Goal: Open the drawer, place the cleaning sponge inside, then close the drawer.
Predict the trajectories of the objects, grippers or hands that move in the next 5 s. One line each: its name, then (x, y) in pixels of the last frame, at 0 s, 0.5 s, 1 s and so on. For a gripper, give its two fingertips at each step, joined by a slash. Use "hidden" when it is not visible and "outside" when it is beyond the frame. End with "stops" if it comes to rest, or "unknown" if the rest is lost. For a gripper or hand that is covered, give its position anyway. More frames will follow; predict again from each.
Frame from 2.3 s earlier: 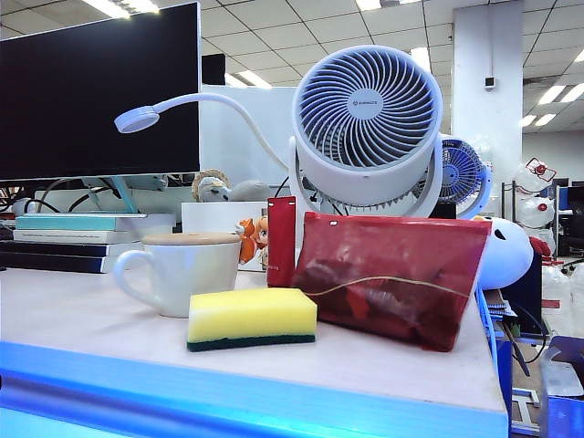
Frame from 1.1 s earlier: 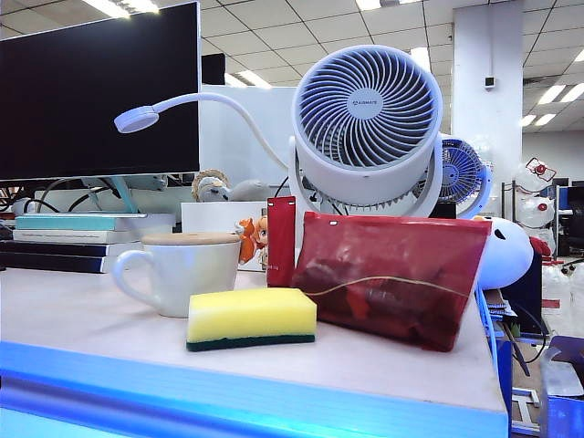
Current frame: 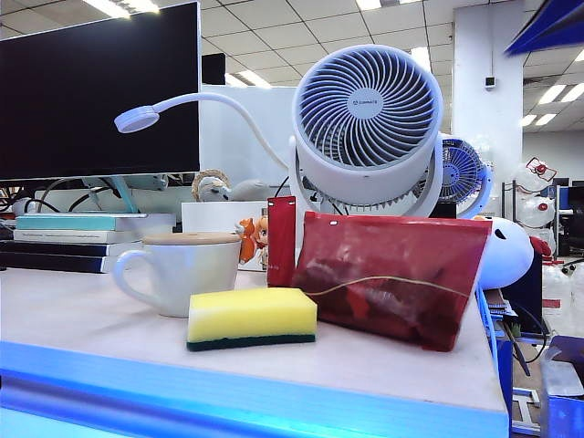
robot's right gripper: (511, 45)/(513, 48) (539, 134)/(541, 137) outside outside (568, 227)/outside (564, 271)/outside (518, 298)/outside (512, 309)/outside (511, 285)/(558, 432) (498, 294)/(547, 436) (497, 275)/(538, 417)

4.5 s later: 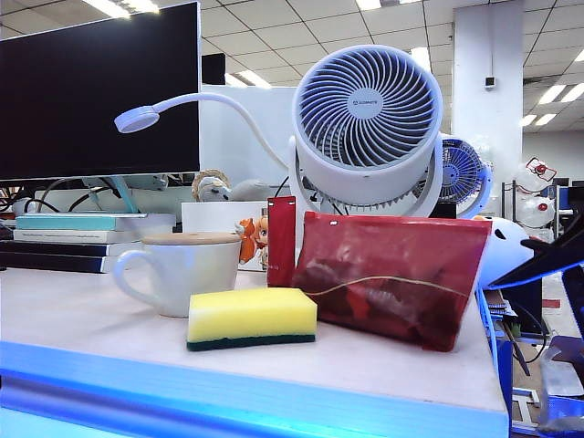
robot's right gripper: (498, 294)/(547, 436) (497, 275)/(538, 417) (504, 272)/(543, 411) (504, 267)/(542, 408) (504, 267)/(541, 407) (499, 280)/(539, 411) (482, 309)/outside (474, 357)/outside (465, 356)/outside (460, 337)/outside (458, 337)/outside

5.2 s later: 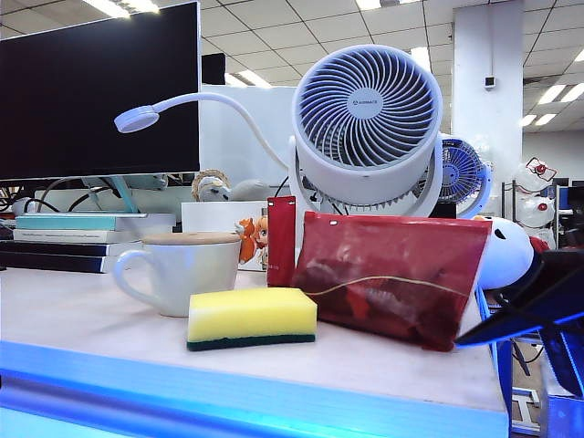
white desk drawer: (100, 418) (100, 418) (100, 418) (100, 418) (95, 419) (88, 421) (75, 424) (72, 424) (81, 422) (96, 419) (96, 419)
robot's right gripper: (463, 352)/outside (462, 344)/outside (453, 336)/outside (449, 323)/outside (423, 350)/outside (426, 352)/outside (434, 352)/outside (433, 348)/outside (432, 349)/outside (464, 339)/outside (461, 356)/outside

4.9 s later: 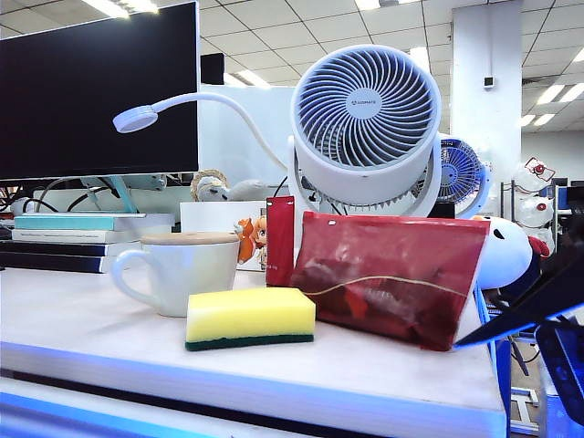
white desk drawer: (96, 419) (96, 419) (69, 425) hidden hidden hidden hidden hidden hidden hidden hidden
robot's right gripper: (461, 354)/outside (451, 345)/outside (443, 327)/outside (421, 332)/outside (442, 319)/outside (498, 263)/(521, 378) (485, 119)/(485, 214) outside/(460, 67) outside outside outside

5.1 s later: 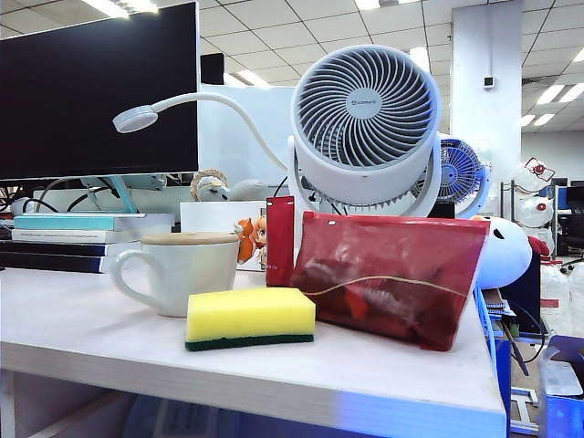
robot's right gripper: outside outside outside outside outside/(478, 16) (427, 24)/(428, 25) (381, 47)/(383, 49) (269, 102)/(290, 120) (175, 169)/(240, 200) (182, 242)/(240, 247) (187, 285)/(244, 283)

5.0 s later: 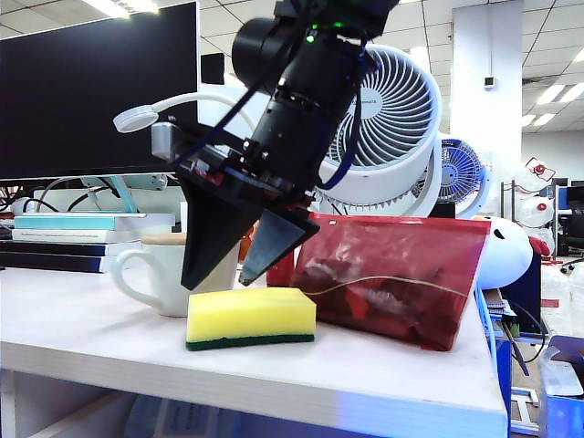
yellow and green sponge: (251, 319) (251, 319) (251, 319) (252, 318) (214, 298) (143, 321) (154, 400) (137, 412) hidden hidden hidden
robot's right gripper: (187, 285)/(244, 283) (205, 293)/(259, 283) (211, 319)/(263, 304) (243, 317)/(246, 316) (192, 280)/(194, 281) (128, 317)/(132, 317) (134, 393)/(160, 390) (62, 387)/(167, 388) (65, 381)/(158, 384) (93, 382)/(124, 384) (16, 366)/(18, 367)

